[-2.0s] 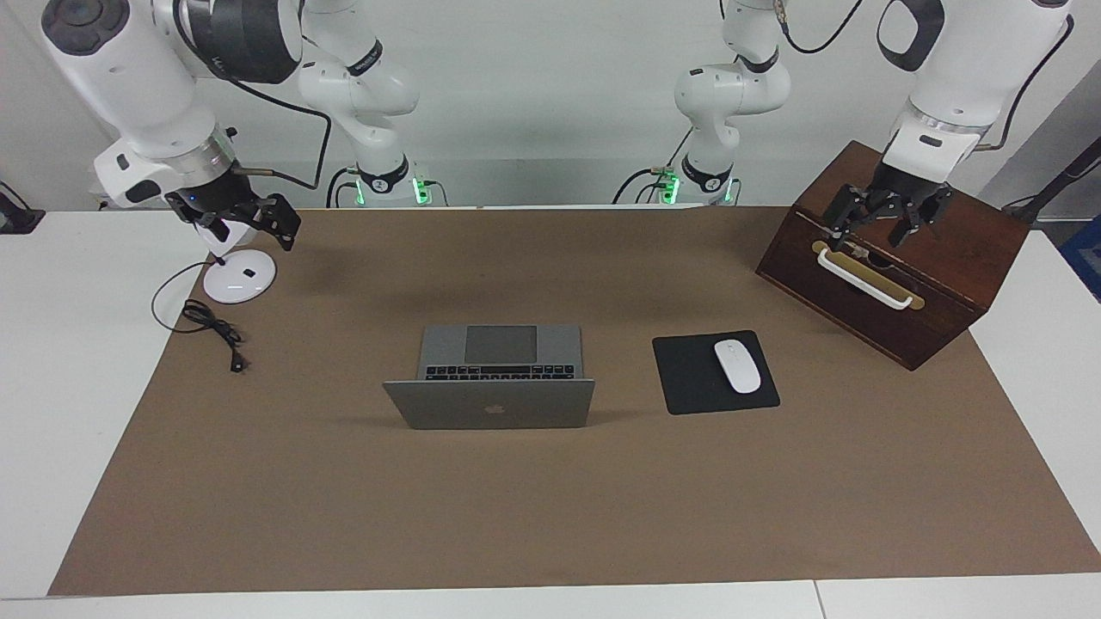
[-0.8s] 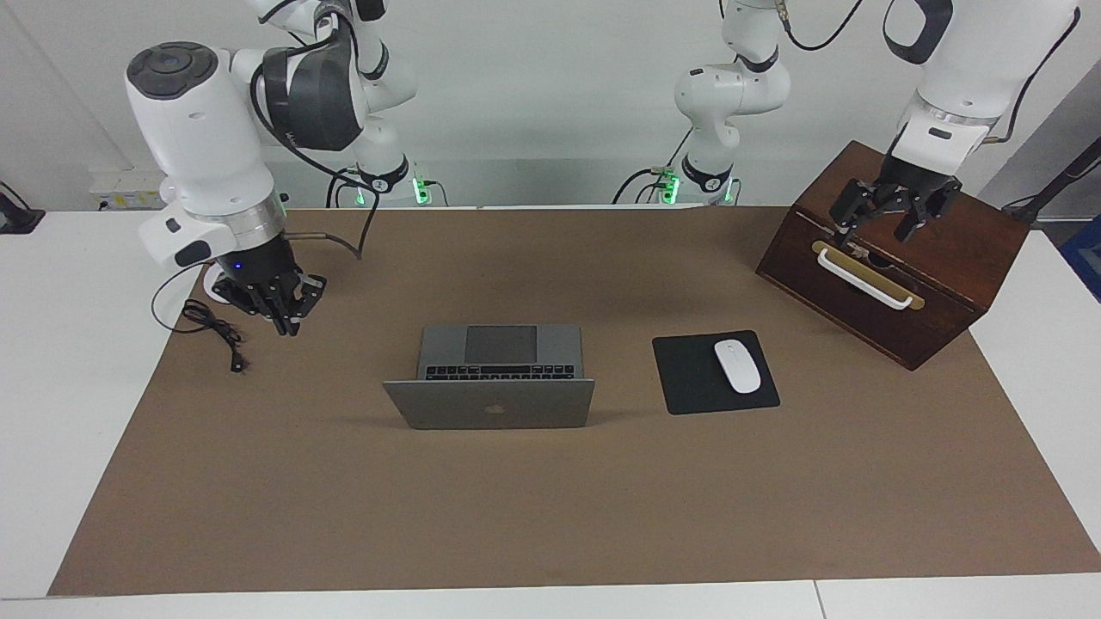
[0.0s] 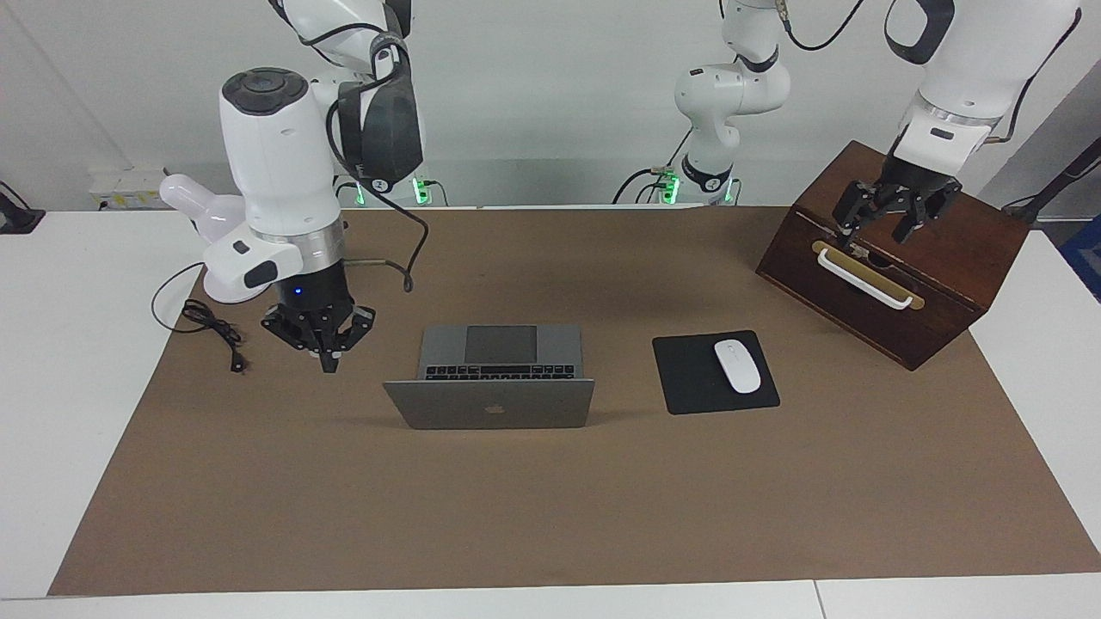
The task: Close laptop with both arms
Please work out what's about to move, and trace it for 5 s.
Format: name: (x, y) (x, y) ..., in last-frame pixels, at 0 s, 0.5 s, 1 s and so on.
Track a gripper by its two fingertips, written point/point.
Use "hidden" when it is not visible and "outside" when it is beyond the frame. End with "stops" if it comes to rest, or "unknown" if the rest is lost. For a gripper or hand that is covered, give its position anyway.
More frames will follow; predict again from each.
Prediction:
robot's left gripper: (848, 243)/(897, 238) (868, 248)/(870, 247) (860, 259)/(860, 259) (798, 291)/(799, 291) (720, 305)/(721, 305) (640, 312)/(640, 313) (592, 321)/(592, 322) (568, 327)/(568, 327) (559, 337)/(559, 337) stops
robot's right gripper: (341, 372)/(342, 372) (419, 368)/(419, 368) (423, 383)/(423, 383) (430, 411)/(430, 411) (420, 427)/(420, 427) (430, 427)/(431, 427) (444, 421)/(445, 421) (447, 425)/(448, 425) (454, 426)/(455, 426) (462, 423)/(462, 423) (496, 397)/(497, 397)

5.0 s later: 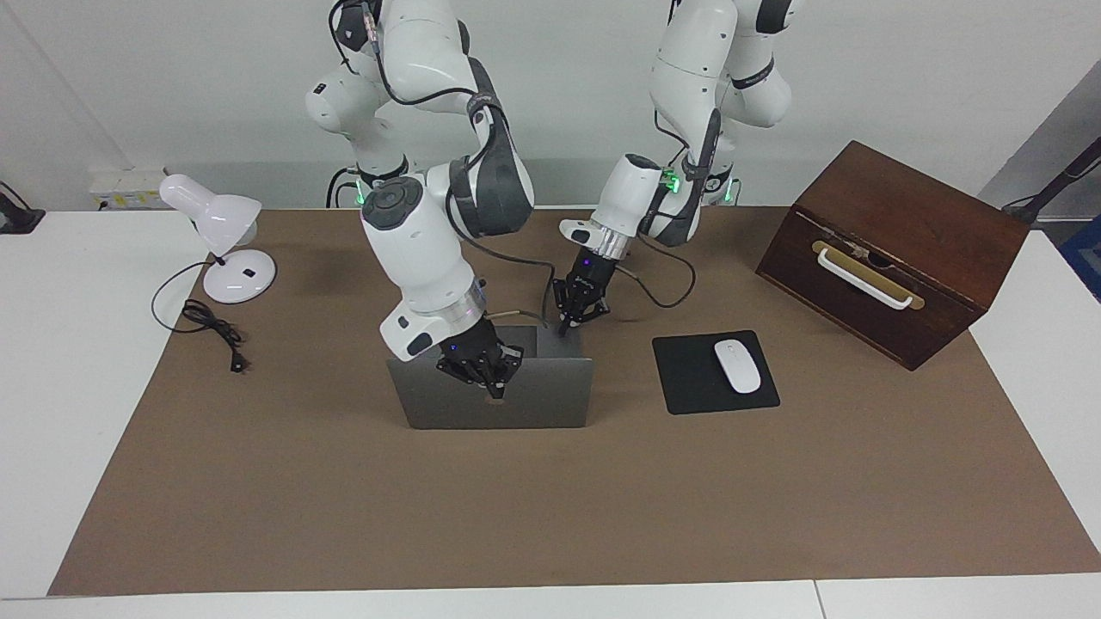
robot's right gripper: (498, 396)/(498, 396) (501, 379)/(501, 379) (492, 359)/(493, 359) (492, 348)/(493, 348) (483, 347)/(483, 347) (465, 346)/(466, 346) stops

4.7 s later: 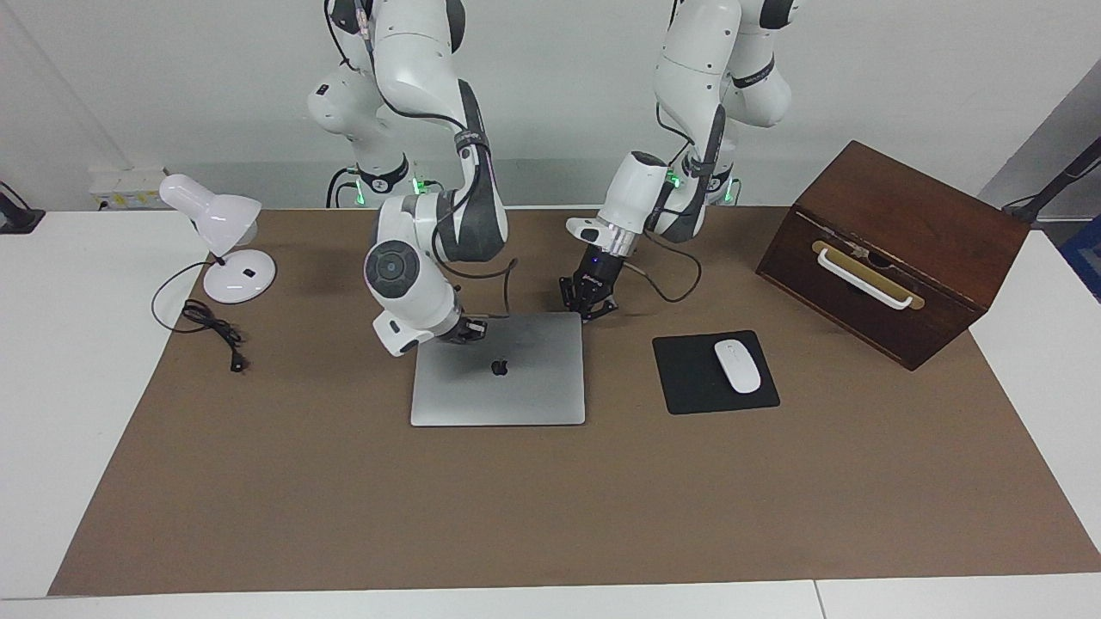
robot's left gripper: (571, 333)/(571, 333) (571, 333)/(571, 333) (571, 333)/(571, 334) (571, 333)/(571, 334) (571, 333)/(572, 333) (591, 311)/(591, 311) (617, 289)/(617, 289) (675, 262)/(675, 263) (706, 244)/(740, 254) (784, 243)/(837, 247) (822, 233)/(878, 235)
robot's right gripper: (462, 340)/(462, 340) (462, 340)/(463, 340) (464, 337)/(465, 337) (449, 330)/(450, 330) (415, 335)/(416, 335) (381, 337)/(381, 338) (338, 329)/(357, 332) (279, 310)/(329, 313) (228, 292)/(281, 292) (212, 262)/(269, 262) (212, 240)/(272, 245)

